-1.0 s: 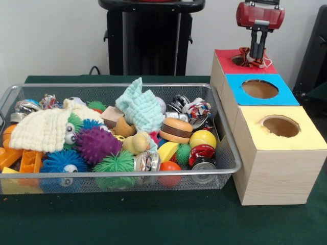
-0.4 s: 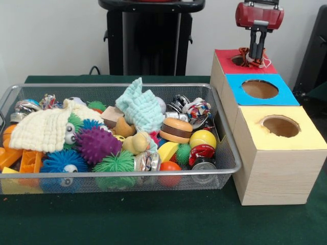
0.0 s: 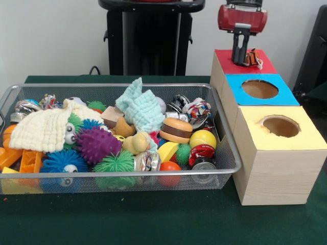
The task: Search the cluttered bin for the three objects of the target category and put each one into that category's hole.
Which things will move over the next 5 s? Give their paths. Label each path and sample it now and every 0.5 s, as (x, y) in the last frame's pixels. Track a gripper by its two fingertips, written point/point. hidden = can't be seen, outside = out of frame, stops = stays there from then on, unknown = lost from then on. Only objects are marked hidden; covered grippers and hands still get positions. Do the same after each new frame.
gripper: (234, 62)/(234, 62) (224, 64)/(224, 64) (243, 57)/(243, 57) (256, 52)/(256, 52) (254, 52)/(254, 52) (242, 57)/(242, 57) (237, 62)/(237, 62) (234, 66)/(234, 66) (233, 64)/(233, 64) (236, 56)/(236, 56) (236, 51)/(236, 51)

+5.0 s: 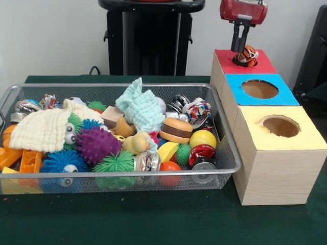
gripper: (236, 51)/(236, 51) (235, 50)/(235, 50) (232, 51)/(232, 51) (230, 53)/(230, 53) (236, 47)/(236, 47) (247, 39)/(247, 39) (252, 36)/(252, 36) (264, 40)/(264, 40) (261, 47)/(261, 47) (258, 55)/(258, 55) (259, 57)/(259, 57)

